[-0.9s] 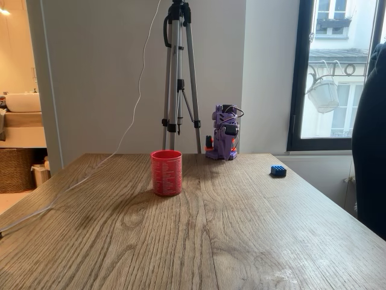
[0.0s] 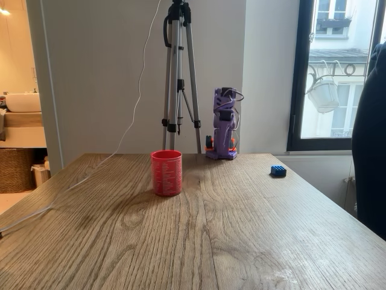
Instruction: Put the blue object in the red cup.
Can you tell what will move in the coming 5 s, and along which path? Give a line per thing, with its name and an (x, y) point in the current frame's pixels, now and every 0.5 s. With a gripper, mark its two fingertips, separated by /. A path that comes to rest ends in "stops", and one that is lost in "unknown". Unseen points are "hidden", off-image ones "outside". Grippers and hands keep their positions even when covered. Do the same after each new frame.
blue toy brick: (278, 172) (278, 172) (278, 172) (278, 172) (278, 172) (278, 172) (278, 167) (277, 162) (277, 157) (251, 129) (214, 136)
purple robot gripper: (222, 154)/(224, 155) (242, 152)/(244, 153) (261, 150)/(263, 151) (275, 156)/(277, 157) (277, 159)/(285, 160) (273, 160)/(291, 161) (272, 160)/(287, 161) (272, 159)/(282, 161) (272, 159)/(278, 161) (246, 129)/(255, 127) (212, 137)/(214, 136)

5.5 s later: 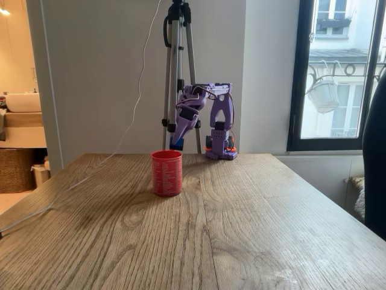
purple robot gripper: (177, 145)/(174, 144) (172, 147)/(169, 145) (167, 148)/(165, 147) (164, 148)/(162, 146) (180, 131)/(179, 129) (215, 116)/(214, 115) (239, 137)/(241, 137) (243, 149)/(245, 149) (233, 155)/(235, 155) (224, 159)/(226, 160) (224, 159)/(226, 160)

